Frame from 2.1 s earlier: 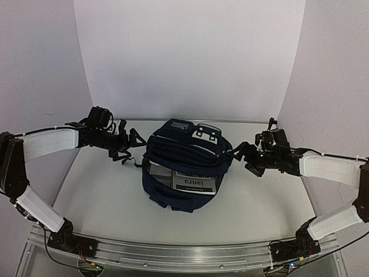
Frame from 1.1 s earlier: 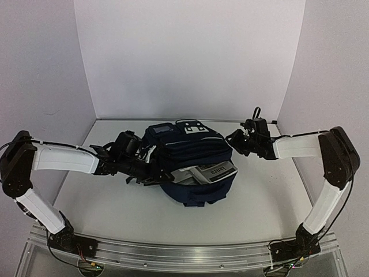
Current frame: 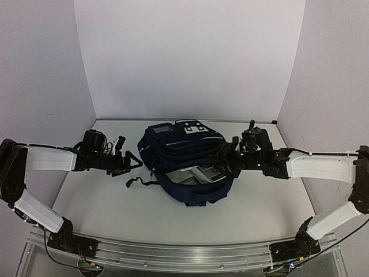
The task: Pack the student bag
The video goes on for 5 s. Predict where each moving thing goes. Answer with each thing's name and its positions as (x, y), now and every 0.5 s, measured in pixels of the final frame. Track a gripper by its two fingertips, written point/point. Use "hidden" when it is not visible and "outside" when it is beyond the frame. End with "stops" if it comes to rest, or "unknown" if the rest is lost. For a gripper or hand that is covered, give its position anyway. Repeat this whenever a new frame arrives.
navy blue backpack: (189, 162) (192, 160) (194, 158) (194, 158) (194, 158) (194, 158) (197, 160) stops
gray book titled ianra: (208, 167) (211, 165) (214, 163) (214, 163) (214, 163) (214, 163) (221, 164) (225, 165) (226, 166) (227, 164) (229, 161)
left gripper: (142, 164)/(130, 170) (154, 166)/(146, 173) (165, 167)/(160, 174) (167, 169)/(162, 174) (168, 170)/(165, 174) (170, 172)/(167, 175) (182, 177)/(179, 180) (196, 180)/(193, 183) (190, 174)/(185, 180) (164, 163)/(154, 175) (164, 168)/(155, 179)
right gripper: (206, 154)/(216, 167) (215, 153)/(221, 162) (222, 152)/(225, 158) (223, 153)/(226, 158) (224, 153)/(227, 158) (224, 154)/(227, 158) (230, 154)/(233, 158) (232, 155)/(235, 160) (232, 157)/(236, 163) (222, 165)/(228, 174) (201, 184)/(205, 193)

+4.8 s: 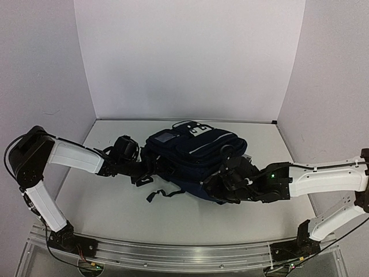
navy blue backpack: (198, 161) (198, 161) (198, 161) (197, 161) (190, 160) (176, 159) (175, 159) (175, 159) (175, 159) (174, 159) (169, 157)
gray book titled ianra: (229, 162) (229, 161) (229, 160) (229, 160) (221, 162) hidden hidden hidden hidden hidden hidden
left gripper: (164, 167)/(153, 180) (165, 168)/(158, 178) (163, 170)/(160, 175) (163, 170)/(160, 174) (150, 162)/(147, 166) (137, 152)/(133, 157) (136, 157)/(127, 167) (140, 175)/(130, 185) (146, 182)/(140, 190) (146, 181)/(143, 185) (133, 174)/(131, 177)
right gripper: (202, 184)/(207, 193) (198, 184)/(201, 194) (192, 180)/(194, 192) (188, 178)/(189, 191) (190, 177)/(190, 189) (186, 180)/(185, 191) (175, 180)/(175, 191) (170, 180)/(169, 191) (169, 180)/(167, 191) (169, 180)/(168, 190) (171, 181)/(174, 187)

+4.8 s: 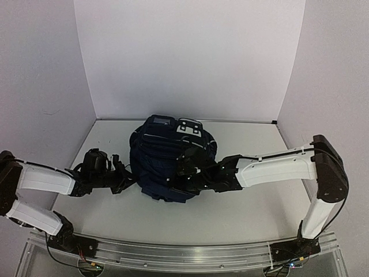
navy blue backpack: (172, 158) (166, 156) (163, 155) (163, 155) (163, 155) (163, 155) (163, 153) stops
left gripper: (139, 177)/(137, 181) (126, 169)/(124, 173) (121, 161)/(115, 170) (124, 166)/(119, 179) (128, 170)/(123, 188) (133, 174)/(129, 185) (134, 175)/(131, 181) (134, 174)/(131, 179) (134, 175)/(131, 179) (137, 174)/(133, 179) (138, 174)/(135, 179)
right gripper: (168, 181)/(170, 188) (175, 182)/(179, 187) (174, 182)/(179, 186) (184, 179)/(189, 184) (193, 175)/(198, 181) (183, 176)/(190, 182) (175, 175)/(180, 182) (172, 170)/(177, 176) (169, 164)/(174, 170) (160, 166)/(167, 174) (149, 171)/(156, 180)

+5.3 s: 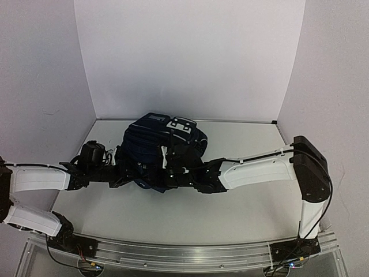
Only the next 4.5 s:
left gripper: (138, 174)/(135, 179) (138, 174)/(135, 179) (136, 174)/(132, 178) (133, 173)/(130, 178) (129, 172)/(125, 177) (122, 170)/(119, 174) (122, 169)/(119, 174) (112, 163)/(111, 170) (75, 141)/(82, 149) (62, 139)/(72, 144)
right gripper: (142, 175)/(149, 184) (140, 170)/(143, 178) (148, 172)/(150, 181) (156, 174)/(157, 184) (169, 173)/(169, 183) (187, 162)/(187, 172) (193, 155)/(194, 163) (204, 151)/(206, 158) (252, 132)/(248, 144) (275, 131)/(269, 146)

